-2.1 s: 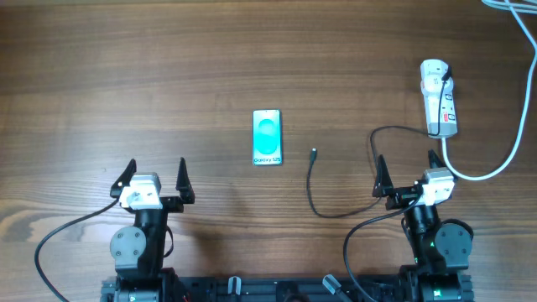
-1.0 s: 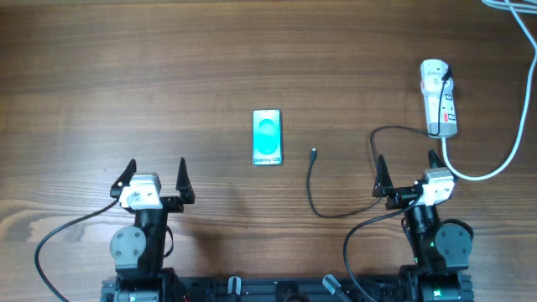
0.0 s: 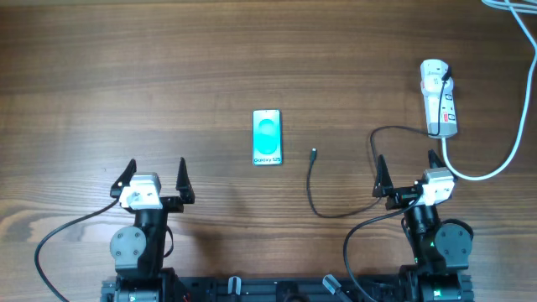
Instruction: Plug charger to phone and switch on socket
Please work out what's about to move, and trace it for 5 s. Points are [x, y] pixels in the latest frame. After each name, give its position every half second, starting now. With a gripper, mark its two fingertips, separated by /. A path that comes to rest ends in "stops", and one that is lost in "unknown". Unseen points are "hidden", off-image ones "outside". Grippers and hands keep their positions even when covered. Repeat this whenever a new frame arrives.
robot's left gripper: [136, 161]/[182, 160] [136, 161]/[182, 160] [159, 158]/[201, 164] [192, 158]/[221, 192] [173, 163]/[207, 167] [213, 152]/[241, 147] [239, 158]/[285, 151] [250, 111]/[295, 106] [254, 119]/[295, 115] [253, 126]/[293, 123] [252, 123]/[291, 121]

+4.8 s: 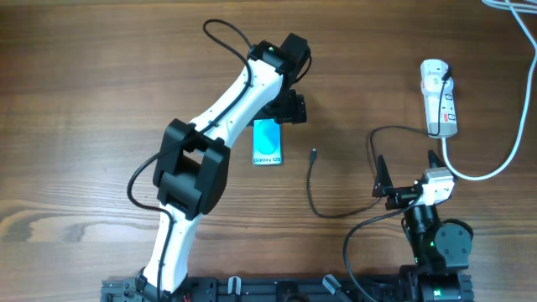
robot's left gripper: [254, 124]/[293, 122] [250, 125]/[288, 122] [251, 128]/[289, 126] [249, 135]/[286, 134] [249, 138]/[286, 137] [252, 139]/[288, 139] [253, 140]/[288, 139] [256, 140]/[285, 140] stops

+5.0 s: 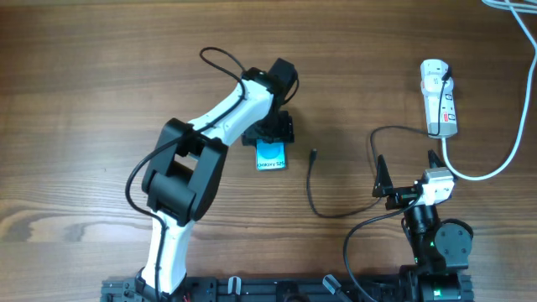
Galaxy phone with blue screen: [269, 139] [276, 134] [276, 119] [275, 103] [271, 90] stops
robot's left gripper: [257, 144]/[284, 142] [268, 141]/[292, 131] [287, 126]/[299, 104] [282, 110]/[286, 84] [268, 102]/[270, 74] stops
robot's right gripper: [381, 157]/[427, 151] [381, 157]/[427, 151] [381, 157]/[427, 151] [381, 157]/[427, 151] [381, 157]/[427, 151] [382, 155]/[428, 150] [360, 172]/[365, 166] [388, 187]/[383, 159] [371, 148]/[407, 144] [337, 130]/[361, 129] [296, 144]/[334, 135]

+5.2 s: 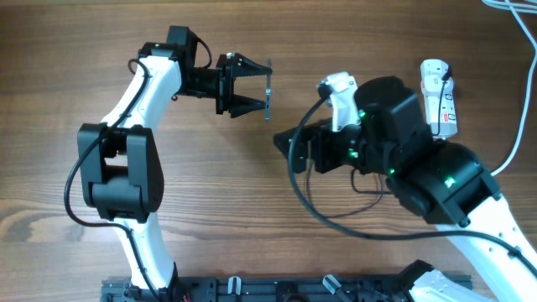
robot's left gripper: [268, 102]/[270, 74] [265, 106]/[271, 78] [263, 109]/[271, 81] [268, 112]/[277, 85] [272, 114]/[281, 86] stops
robot's right gripper: [277, 138]/[317, 125] [264, 124]/[308, 120] [260, 110]/[296, 112] [263, 107]/[289, 110] [270, 104]/[291, 106] [272, 105]/[290, 107] [274, 102]/[290, 104] [275, 101]/[291, 103] [275, 102]/[290, 104] [274, 104]/[289, 106] [272, 103]/[286, 104]

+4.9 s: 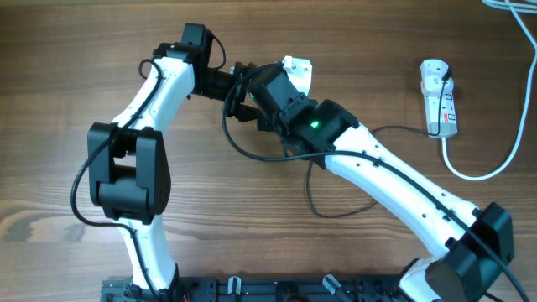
robot's left gripper: [275, 113]/[283, 85] [275, 113]/[282, 84] [273, 117]/[283, 78] [273, 118]/[284, 75] [275, 113]/[284, 72] [276, 108]/[283, 73] [278, 101]/[282, 80] [279, 99]/[282, 83] [280, 97]/[282, 85] [281, 92]/[281, 91] [279, 94]/[279, 93]
robot's right gripper: [272, 103]/[287, 104] [275, 100]/[281, 101] [278, 100]/[279, 100] [287, 93]/[288, 94] [292, 102]/[293, 103] [288, 97]/[288, 98] [282, 93]/[282, 95] [281, 94]/[281, 95] [281, 94]/[281, 95] [281, 89]/[282, 97] [290, 65]/[298, 107]

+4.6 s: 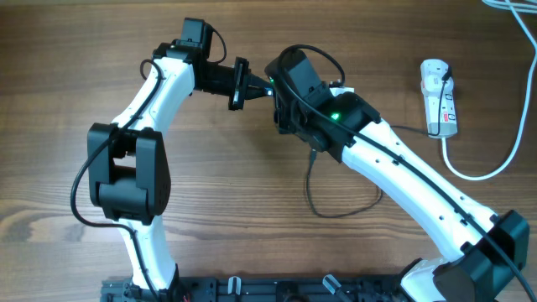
Galaxy phone with blue screen: [277, 95] [273, 96] [262, 102] [250, 110] stops
robot's left gripper: [281, 92]/[281, 91] [277, 95]/[277, 95] [262, 103]/[262, 103] [249, 110]/[250, 109] stops
robot's right gripper: [281, 87]/[281, 100] [307, 57]/[319, 103] [338, 101]/[381, 121] [316, 144]/[334, 148] [312, 155]/[326, 158] [307, 159]/[320, 162] [309, 162]/[320, 163] [311, 164]/[318, 165] stops

